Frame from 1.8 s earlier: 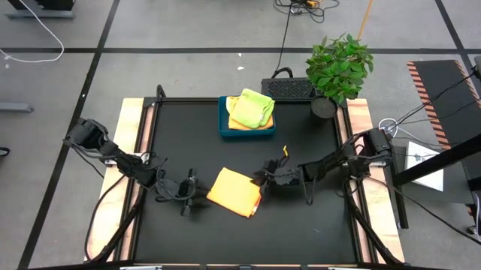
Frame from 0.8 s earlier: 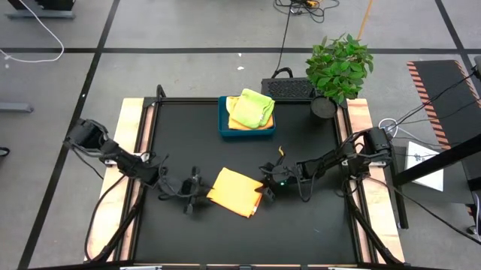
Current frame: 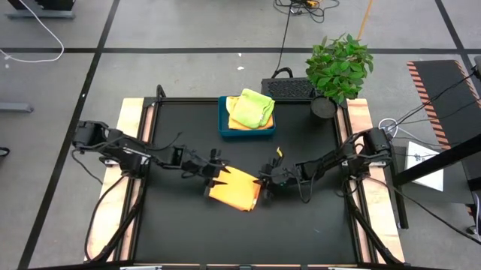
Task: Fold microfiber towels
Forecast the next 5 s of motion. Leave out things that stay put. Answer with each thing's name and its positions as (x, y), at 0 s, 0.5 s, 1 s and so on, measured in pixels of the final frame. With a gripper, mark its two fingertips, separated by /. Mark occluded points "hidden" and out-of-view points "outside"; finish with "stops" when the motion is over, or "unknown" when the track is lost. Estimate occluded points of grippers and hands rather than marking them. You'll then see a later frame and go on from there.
folded orange microfiber towel: (235, 189) (234, 189) (230, 191) (229, 191) (231, 186) (237, 177) (239, 157) (241, 134) (242, 123) (244, 120) (245, 116)
left gripper: (227, 184)/(231, 173) (230, 183)/(234, 170) (229, 180)/(235, 167) (227, 179)/(231, 171) (225, 174)/(229, 168) (224, 165)/(227, 161) (223, 148)/(226, 144) (223, 129)/(224, 125) (225, 118)/(226, 115) (228, 113)/(230, 110) (231, 106)/(232, 103)
right gripper: (253, 182)/(255, 179) (250, 191)/(252, 183) (247, 189)/(250, 186) (247, 190)/(249, 187) (249, 185)/(251, 181) (253, 175)/(254, 172) (256, 153)/(257, 150) (260, 128)/(260, 125) (262, 115)/(262, 112) (263, 111)/(263, 108) (264, 106)/(264, 103)

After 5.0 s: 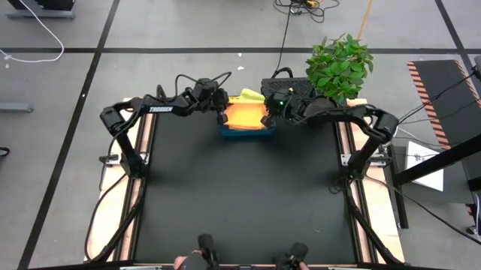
left gripper: (231, 106)/(232, 103) (230, 106)/(230, 97) (219, 103)/(221, 93) (205, 122)/(207, 116) (191, 142)/(193, 139) (189, 150)/(191, 149) stops
right gripper: (264, 106)/(264, 103) (268, 106)/(267, 98) (277, 113)/(280, 103) (289, 128)/(291, 122) (301, 144)/(303, 141) (301, 151)/(303, 150) (300, 158)/(302, 156) (299, 160)/(301, 158) (301, 158)/(303, 156) (304, 149)/(306, 148) (306, 140)/(307, 139)

